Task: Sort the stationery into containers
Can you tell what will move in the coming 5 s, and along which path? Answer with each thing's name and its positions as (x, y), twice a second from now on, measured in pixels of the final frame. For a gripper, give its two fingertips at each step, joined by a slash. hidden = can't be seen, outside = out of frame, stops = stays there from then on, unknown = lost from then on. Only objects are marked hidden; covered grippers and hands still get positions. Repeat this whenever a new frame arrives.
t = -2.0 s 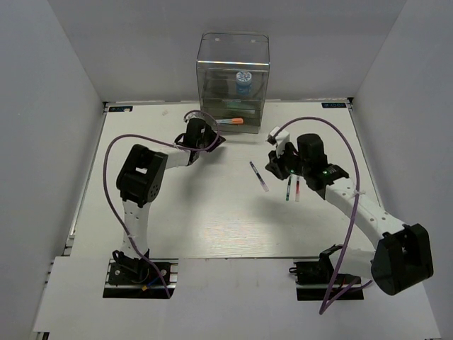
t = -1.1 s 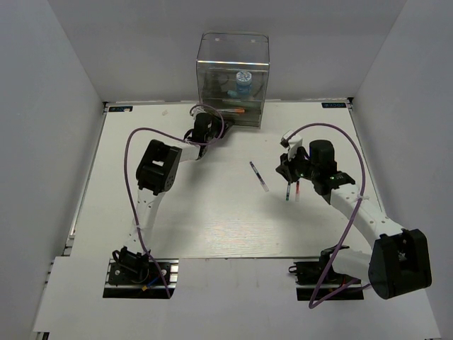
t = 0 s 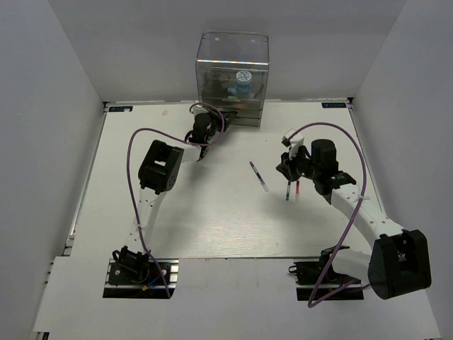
clear bottom drawer: (232, 113) (232, 113) (232, 113) (232, 113) (231, 117) (230, 123) stops
green pen: (289, 185) (289, 185) (289, 185) (289, 185) (289, 185) (289, 185) (289, 185) (289, 185) (288, 181) (264, 152) (245, 130)
robot's left gripper: (235, 112)/(235, 112) (232, 127)/(235, 120) (231, 120)/(234, 114) (233, 119)/(233, 118) (230, 129)/(230, 129) (227, 140)/(231, 130) (220, 147)/(229, 137) (188, 147)/(208, 146) (178, 149)/(199, 150) (182, 151)/(202, 152) (185, 156)/(205, 157)
robot's right gripper: (276, 167)/(278, 165) (277, 167)/(278, 165) (277, 167)/(279, 165) (277, 167)/(279, 165) (272, 171)/(283, 161) (274, 173)/(287, 163) (283, 175)/(286, 173) (288, 180)/(293, 178) (286, 179)/(288, 179) (260, 149)/(260, 149) (232, 116)/(233, 115)

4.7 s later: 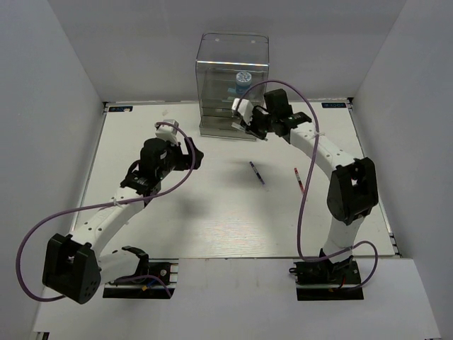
green pen: (250, 132) (242, 129) (235, 126) stops
blue pen: (259, 176) (259, 176) (259, 176) (259, 176) (259, 176) (259, 176) (251, 180) (239, 178) (239, 146) (238, 123) (235, 123)
robot's left gripper: (182, 153)/(202, 154) (186, 157)/(205, 158) (191, 160)/(208, 160) (225, 169)/(238, 166) (252, 175)/(266, 171) (251, 178)/(265, 174) (243, 182)/(252, 180) (234, 187)/(236, 187) (240, 143)/(241, 142) (239, 121)/(240, 120) (237, 120)/(240, 110)
robot's right gripper: (246, 131)/(246, 130) (230, 115)/(230, 114) (230, 125)/(232, 115) (270, 135)/(270, 135) (290, 171)/(304, 166) (299, 166)/(314, 162) (301, 164)/(315, 160) (300, 165)/(315, 161) (297, 168)/(309, 164) stops

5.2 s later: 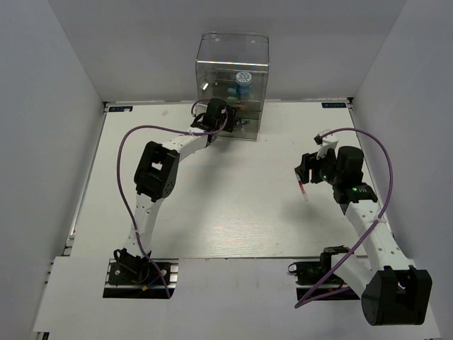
clear bottom drawer: (229, 125) (229, 125) (229, 125) (229, 125) (229, 125) (229, 125) (229, 125) (229, 125) (230, 120) (232, 114) (232, 113)
red pen: (301, 184) (301, 184) (301, 184) (291, 177) (267, 152) (241, 131) (233, 127) (233, 128) hidden hidden hidden
robot's left gripper: (236, 120)/(239, 109) (230, 139)/(239, 129) (197, 152)/(214, 153) (188, 147)/(207, 150) (185, 146)/(205, 149) stops
robot's right gripper: (296, 168)/(310, 163) (293, 180)/(304, 176) (294, 187)/(304, 184) (293, 182)/(293, 182) (257, 127)/(257, 126) (234, 112)/(234, 112) (231, 121)/(233, 115) (229, 134)/(229, 134) (233, 132)/(233, 132) (235, 123)/(235, 123) (238, 137)/(239, 134)

